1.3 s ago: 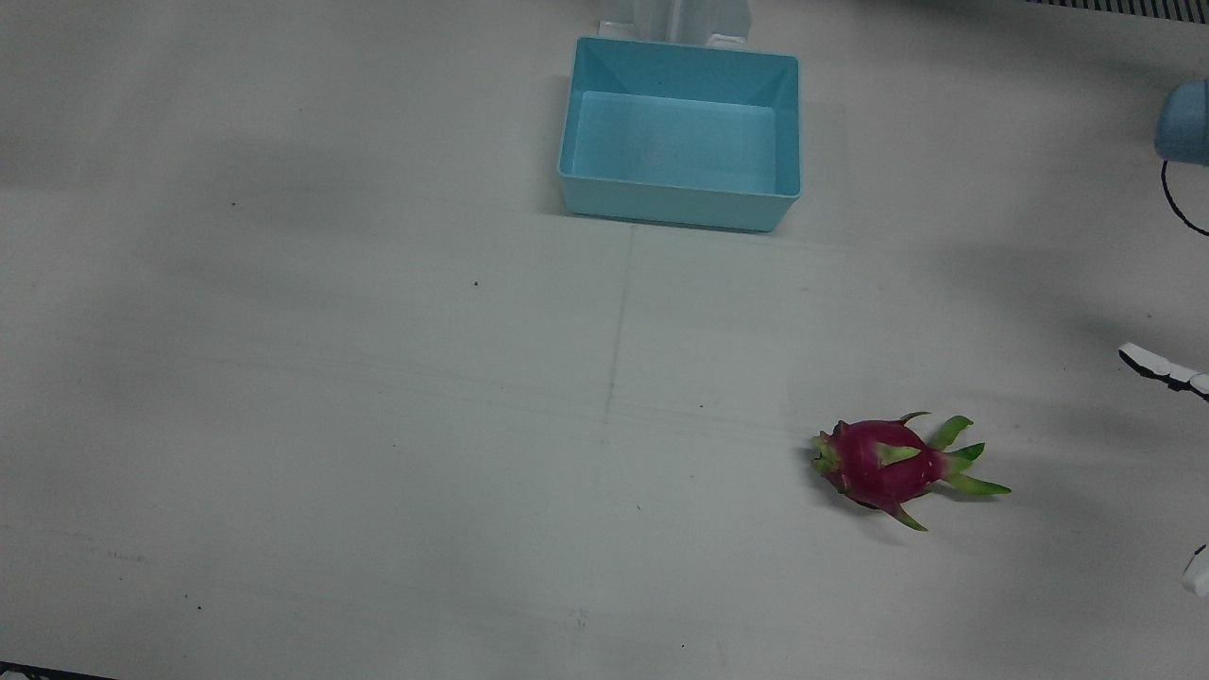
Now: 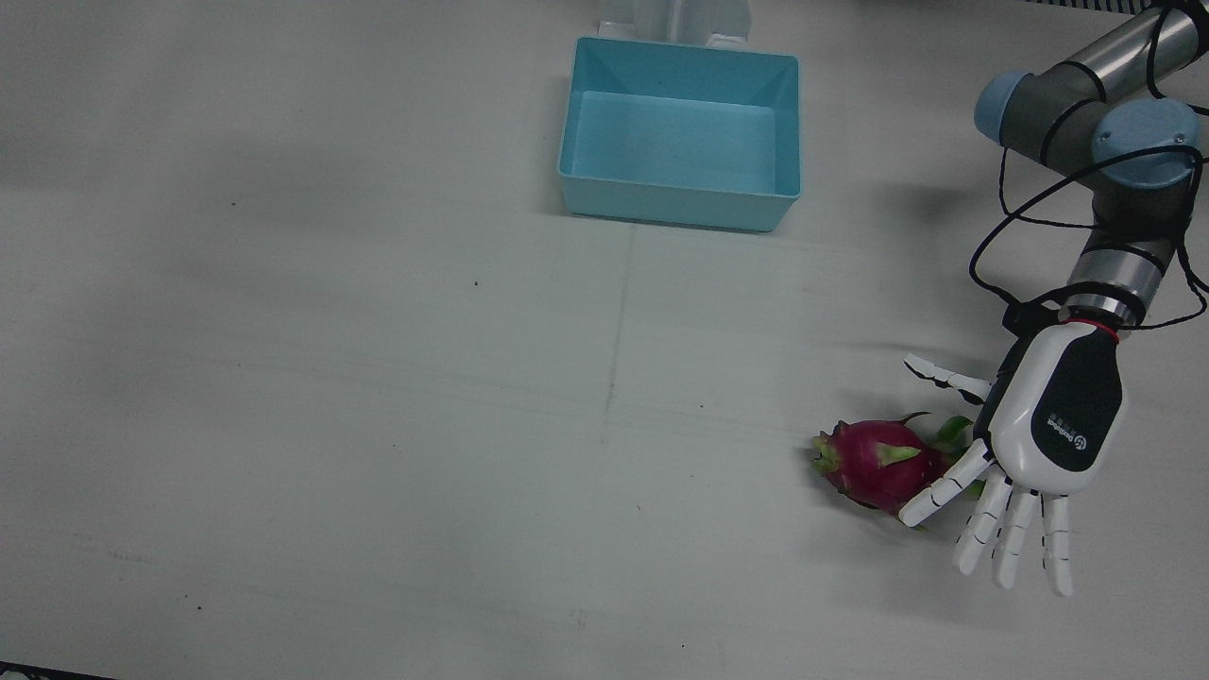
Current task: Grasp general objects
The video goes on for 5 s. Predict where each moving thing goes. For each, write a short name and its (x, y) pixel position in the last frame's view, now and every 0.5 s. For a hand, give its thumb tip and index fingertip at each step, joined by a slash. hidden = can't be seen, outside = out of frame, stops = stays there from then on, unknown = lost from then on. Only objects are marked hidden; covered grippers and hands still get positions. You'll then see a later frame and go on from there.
pink dragon fruit: (892, 465) (892, 465) (892, 465) (892, 465) (892, 465) (892, 465) (867, 420) (841, 371) (815, 323) (796, 252) (777, 177)
white robot hand: (907, 361)/(905, 519) (886, 368)/(881, 520) (868, 375)/(860, 522) (864, 379)/(850, 523) (863, 389)/(856, 520) (863, 400)/(863, 516) (841, 360)/(839, 469) (818, 317)/(813, 419) (794, 273)/(787, 368) (777, 204)/(760, 290) (760, 130)/(733, 207)

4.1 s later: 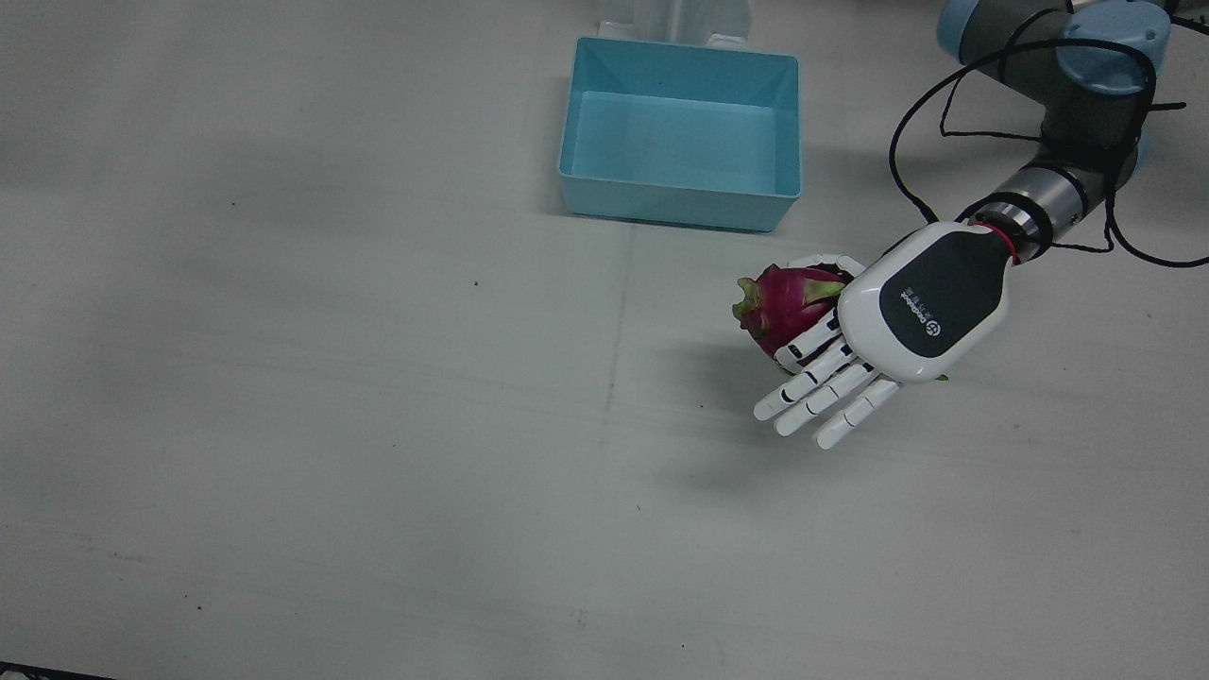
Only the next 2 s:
pink dragon fruit: (812, 317) (794, 243) (775, 168) (758, 103) (752, 88)
white robot hand: (792, 268)/(784, 363) (775, 195)/(757, 280) (758, 122)/(729, 198) (744, 58)/(705, 126) (741, 42)/(696, 109)

